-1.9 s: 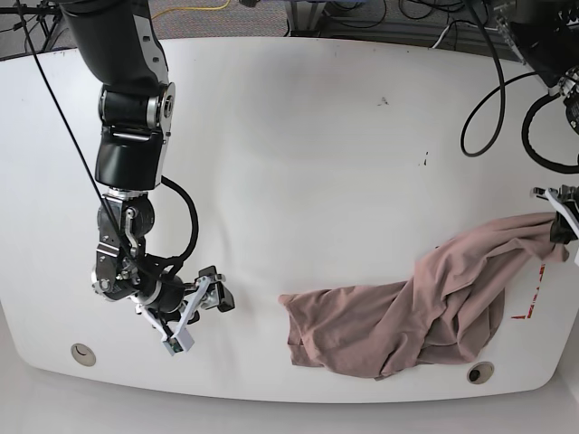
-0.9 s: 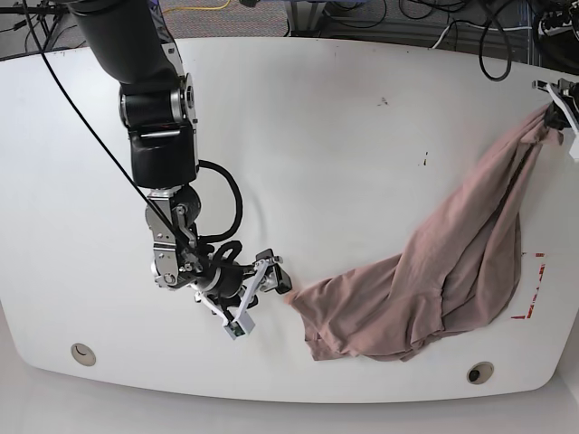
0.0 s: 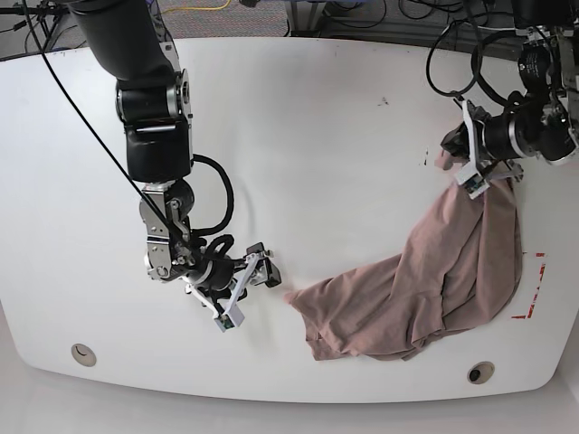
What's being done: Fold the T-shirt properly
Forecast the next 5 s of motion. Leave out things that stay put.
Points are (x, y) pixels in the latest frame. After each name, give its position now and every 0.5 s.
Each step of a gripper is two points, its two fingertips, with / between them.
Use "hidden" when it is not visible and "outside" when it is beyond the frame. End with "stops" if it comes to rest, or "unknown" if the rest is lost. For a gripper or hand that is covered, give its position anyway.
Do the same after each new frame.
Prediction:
dusty pink T-shirt: (431, 284) (423, 272) (418, 259) (419, 256) (420, 247) (421, 242) stops
robot's left gripper: (442, 151)/(441, 150) (400, 122)/(399, 121) (416, 95)/(416, 94) (471, 150)/(465, 141) (515, 178)/(492, 155) outside/(556, 176) outside outside outside stops
robot's right gripper: (278, 284)/(249, 294) (281, 291)/(252, 301) (281, 300)/(251, 310) (290, 302)/(261, 312) (311, 290)/(282, 301) (333, 273)/(304, 284) (350, 237)/(322, 253) (382, 208)/(355, 229) (414, 181)/(388, 202) (408, 170)/(382, 189) (423, 162)/(398, 178)

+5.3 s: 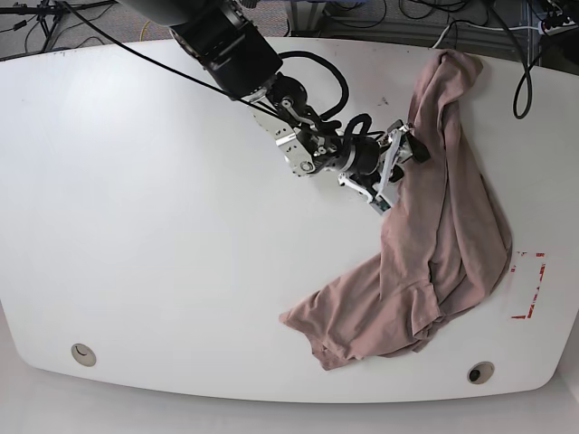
dusty pink T-shirt: (421, 241) (419, 242) (409, 243) (385, 237) (364, 226) (348, 215) (341, 213) (341, 211) stops
robot's left gripper: outside outside outside outside/(564, 181) (565, 193)/(538, 177) (559, 191)/(532, 175) (546, 185)/(518, 170) (545, 185)/(517, 171) (547, 196)/(519, 182) (532, 194)/(503, 181) (491, 177)/(462, 170)
robot's right gripper: (426, 161)/(402, 177) (415, 171)/(414, 172) (373, 200)/(373, 200) (331, 195)/(331, 195) (294, 178)/(293, 178) (264, 170)/(263, 170) (266, 165)/(265, 166) (286, 153)/(272, 160) (272, 179)/(234, 195) (253, 245)/(220, 258) (265, 270)/(232, 285)

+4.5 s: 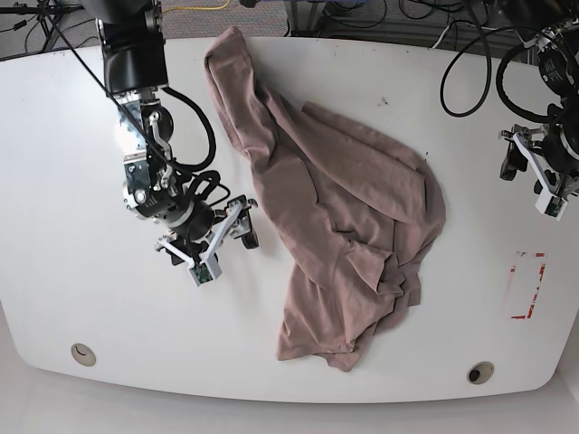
dusty pink T-shirt: (339, 209) (339, 209) (339, 209) (339, 209) (339, 209) (337, 208) (360, 192) (397, 173) (417, 165) (422, 165) (422, 165)
robot's left gripper: (532, 194)/(503, 181) (491, 177)/(462, 170) (452, 171)/(424, 169) (434, 189)/(408, 189) (414, 193)/(404, 193) (416, 179)/(415, 179) (454, 146)/(453, 145) (488, 127)/(486, 126) (512, 128)/(510, 127) (517, 127)/(515, 126) (517, 128)/(515, 127)
robot's right gripper: (253, 245)/(220, 258) (265, 270)/(232, 285) (262, 259)/(231, 275) (255, 255)/(224, 272) (248, 275)/(216, 291) (255, 307)/(224, 317) (281, 303)/(250, 310) (303, 289)/(273, 297) (317, 270)/(288, 277) (351, 244)/(322, 251) (364, 233)/(336, 240)

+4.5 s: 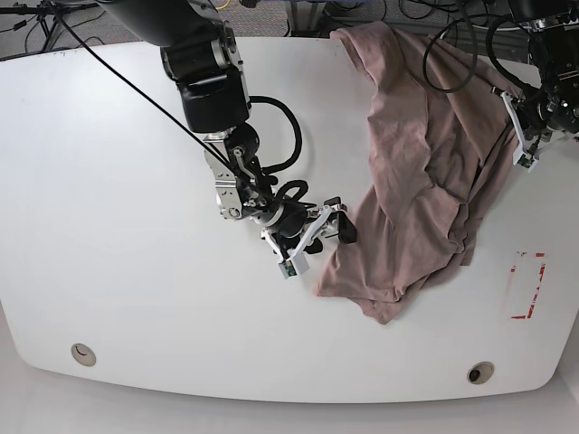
robot's right gripper: (351, 244)/(322, 251) (364, 233)/(336, 240) (364, 231)/(337, 236) (368, 221)/(341, 228) (368, 216)/(341, 224) (365, 209)/(338, 217) (330, 214)/(302, 228) (355, 195)/(328, 213) (384, 155)/(360, 177) (394, 151)/(369, 169) (382, 158)/(379, 161)

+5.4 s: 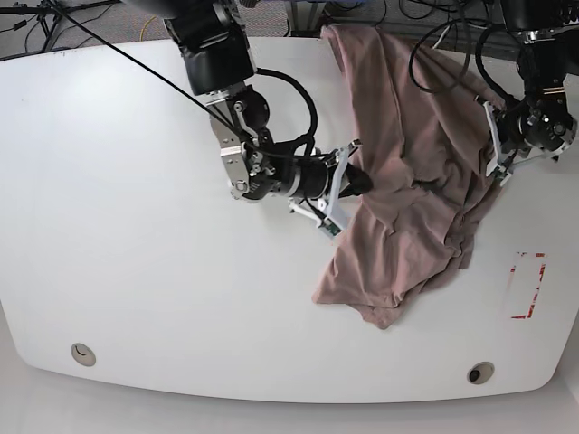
dusty pink T-shirt: (413, 170) (366, 185) (323, 197) (300, 194) (295, 189) (305, 188) (313, 186) (322, 184) stops
robot's left gripper: (497, 139)/(495, 138) (474, 199)/(473, 198) (442, 222)/(440, 220) (413, 244)/(412, 242) (422, 218)/(421, 216) (449, 187)/(448, 185) (450, 182)/(449, 180) (466, 173)/(464, 171) (470, 164)/(468, 163) stops
robot's right gripper: (368, 189)/(368, 190) (294, 225)/(293, 225) (227, 224)/(226, 225) (186, 186)/(185, 186) (187, 140)/(186, 140) (195, 148)/(161, 161) (180, 215)/(134, 223) (182, 273)/(143, 268) (212, 273)/(174, 270) (235, 261)/(197, 260) (234, 255)/(221, 255)

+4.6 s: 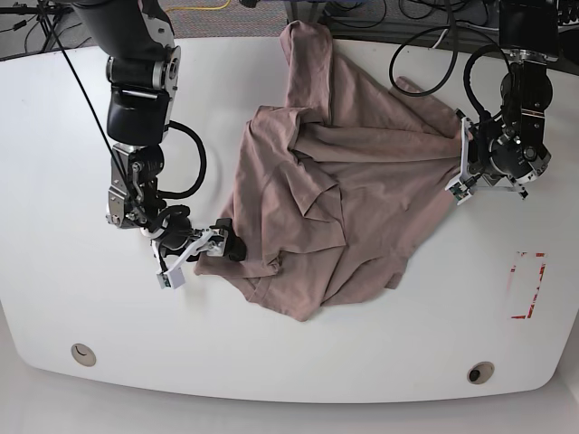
dusty pink T-shirt: (327, 184) (324, 182) (321, 179) (308, 171) (295, 165) (292, 164) (301, 170) stops
robot's left gripper: (469, 163)/(468, 161) (470, 165)/(469, 163) (476, 174)/(475, 172) (462, 191)/(461, 189) (440, 214)/(439, 212) (437, 220)/(436, 218) (442, 218)/(441, 217) (443, 218)/(441, 216) (442, 218)/(441, 216) (442, 218)/(441, 216) (442, 213)/(441, 212)
robot's right gripper: (238, 260)/(200, 259) (231, 254)/(225, 255) (198, 232)/(197, 232) (169, 187)/(168, 187) (142, 155)/(141, 155) (138, 144)/(128, 145) (136, 176)/(94, 180) (161, 216)/(123, 218) (174, 229)/(140, 229) (204, 231)/(172, 229) (214, 229)/(190, 229)

